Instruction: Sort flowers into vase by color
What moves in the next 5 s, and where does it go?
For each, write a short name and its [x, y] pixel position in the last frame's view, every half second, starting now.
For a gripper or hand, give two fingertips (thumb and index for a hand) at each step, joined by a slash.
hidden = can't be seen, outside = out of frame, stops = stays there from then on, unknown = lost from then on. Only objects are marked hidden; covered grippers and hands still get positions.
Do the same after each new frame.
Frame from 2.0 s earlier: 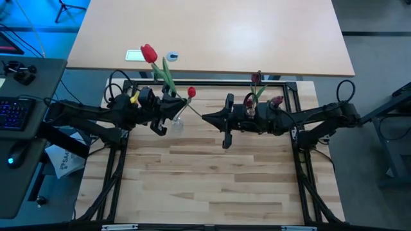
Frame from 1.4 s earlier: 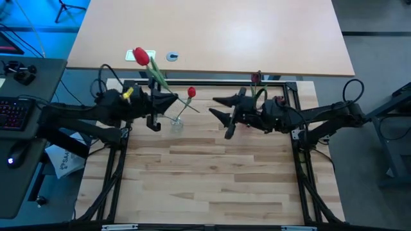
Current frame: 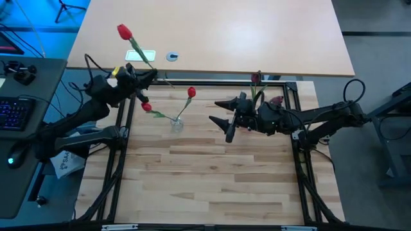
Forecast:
red tulip with green stem: [139, 49] [151, 85] [163, 121] [170, 119] [175, 113] [170, 105] [168, 96] [169, 97] [170, 97] [173, 99] [182, 105]
robot's left gripper: [157, 70]/[157, 70] [159, 95]/[159, 95] [172, 142]/[172, 142] [179, 140]/[179, 140] [181, 122]/[181, 122] [176, 116]/[176, 116] [174, 108]/[174, 108] [176, 108]/[176, 108] [176, 108]/[176, 108] [176, 109]/[176, 109] [175, 111]/[179, 112]

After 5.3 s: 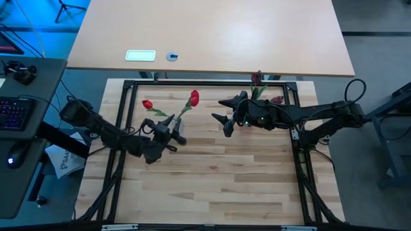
robot's left gripper: [175, 115]/[181, 118] [172, 117]/[176, 122] [172, 125]/[171, 126] [164, 130]/[164, 130] [156, 131]/[156, 131] [161, 129]/[161, 129] [164, 131]/[164, 131] stops
robot's right gripper: [212, 114]/[219, 103] [214, 113]/[220, 101] [231, 113]/[234, 107] [251, 126]/[252, 126] [260, 130]/[260, 130] [267, 137]/[267, 137] [266, 141]/[266, 141] [267, 132]/[267, 132] [265, 128]/[265, 128] [259, 138]/[259, 138] [256, 134]/[256, 134]

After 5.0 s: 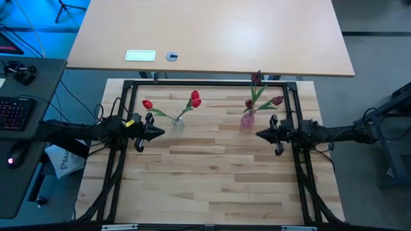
human hand: outside outside outside outside outside outside outside outside outside [1, 174]/[14, 165] [1, 157]/[15, 145]

